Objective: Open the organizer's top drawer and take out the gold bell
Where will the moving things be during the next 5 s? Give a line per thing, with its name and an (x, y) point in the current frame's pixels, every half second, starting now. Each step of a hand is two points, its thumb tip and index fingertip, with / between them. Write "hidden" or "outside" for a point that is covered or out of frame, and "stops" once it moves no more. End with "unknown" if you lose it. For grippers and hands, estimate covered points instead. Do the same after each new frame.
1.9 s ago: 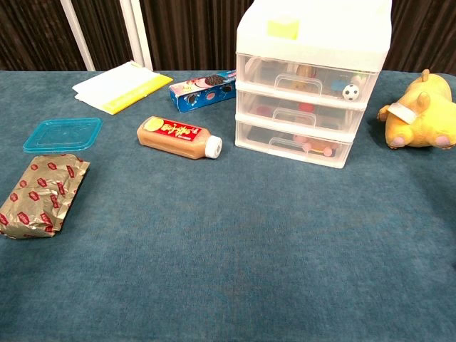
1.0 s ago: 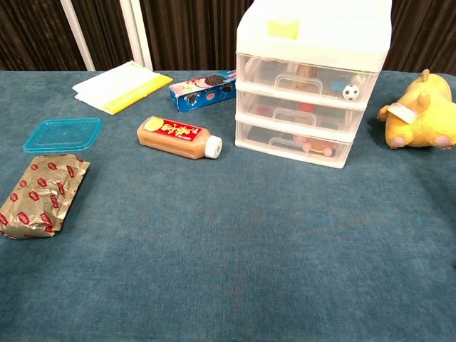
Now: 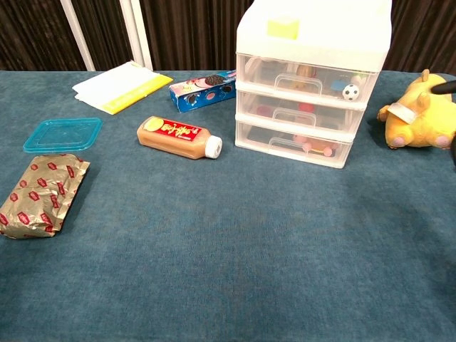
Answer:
gold bell with red string: (306, 71) (306, 71) (306, 71) (306, 71) (305, 71) (304, 70) (303, 70) (301, 70) (295, 76) (289, 80) (291, 81)
clear plastic drawer: (305, 77) (305, 77) (305, 77) (305, 77) (305, 77) (303, 76) (301, 76) (299, 77) (292, 81) (285, 85) (286, 86)
white plastic organizer: (309, 78) (309, 78) (309, 78) (309, 78) (308, 78) (307, 77) (305, 77) (304, 78) (302, 79) (297, 81) (296, 82)
black and silver robot hand: (452, 148)/(432, 90) (339, 148)/(326, 98) (295, 126)/(291, 87) (287, 116)/(282, 85) (285, 113)/(279, 86) (283, 109)/(277, 84) (280, 107)/(274, 84) (277, 108)/(271, 84) (270, 115)/(261, 89) (265, 123)/(253, 95) (271, 126)/(257, 100)

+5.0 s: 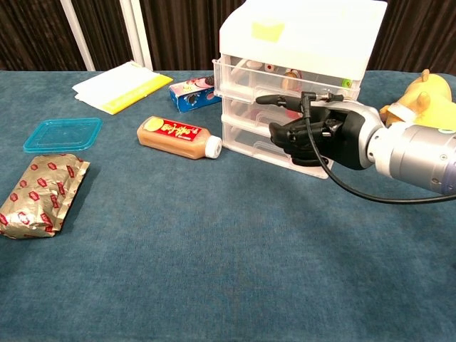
gold bell with red string: (291, 81) (291, 81) (291, 81) (291, 81) (291, 81) (290, 83) (289, 84) (286, 88) (283, 93) (281, 98) (279, 101)
clear plastic drawer: (286, 86) (286, 86) (286, 86) (286, 86) (286, 86) (285, 88) (284, 90) (282, 94) (279, 100) (277, 104) (276, 107)
black and silver robot hand: (271, 126)/(257, 100) (279, 131)/(264, 102) (295, 122)/(273, 85) (305, 100)/(286, 69) (303, 101)/(285, 72) (302, 104)/(282, 75) (302, 103)/(279, 83) (304, 102)/(278, 94) (303, 110)/(276, 103) (302, 115)/(273, 107) (301, 117)/(271, 109)

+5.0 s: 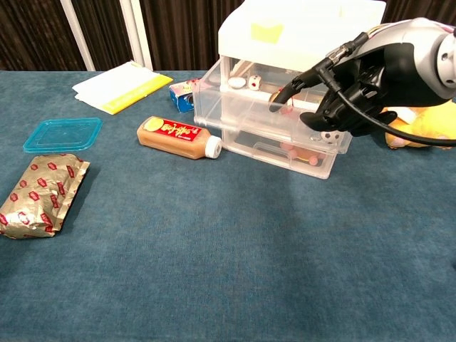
black and silver robot hand: (301, 117)/(271, 109) (302, 120)/(272, 113) (303, 110)/(273, 99) (307, 71)/(276, 52) (307, 81)/(271, 43) (304, 104)/(261, 55) (305, 105)/(256, 62) (294, 113)/(242, 76) (291, 119)/(241, 82) (291, 124)/(242, 88) (294, 122)/(251, 91)

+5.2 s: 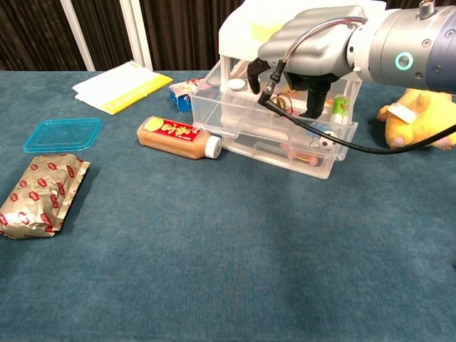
gold bell with red string: (278, 106) (278, 106) (278, 106) (278, 106) (279, 106) (280, 107) (283, 108) (284, 112) (283, 113) (284, 114) (285, 108)
black and silver robot hand: (296, 120)/(256, 92) (294, 119)/(260, 92) (292, 119)/(259, 93) (292, 120)/(265, 97) (293, 120)/(269, 99) (292, 122)/(268, 102) (295, 123)/(271, 104) (294, 122)/(274, 107) (291, 122)/(274, 109) (291, 123)/(275, 110) (292, 117)/(276, 103)

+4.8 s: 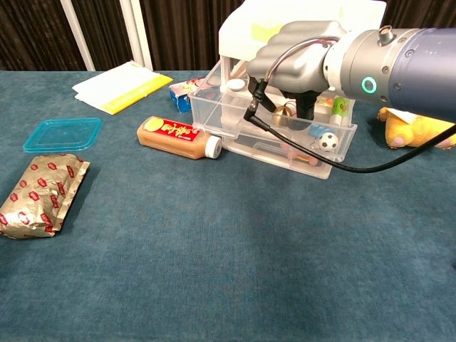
gold bell with red string: (284, 115) (287, 97) (318, 45) (383, 23) (442, 43) hidden (418, 167) (406, 189) (400, 199) stops
black and silver robot hand: (291, 124)/(274, 110) (294, 107)/(277, 91) (326, 57)/(309, 37) (390, 33)/(372, 13) (452, 53)/(432, 32) (455, 129)/(450, 112) (427, 178)/(409, 160) (414, 201)/(398, 181) (408, 211)/(392, 192) (408, 212)/(383, 187) outside

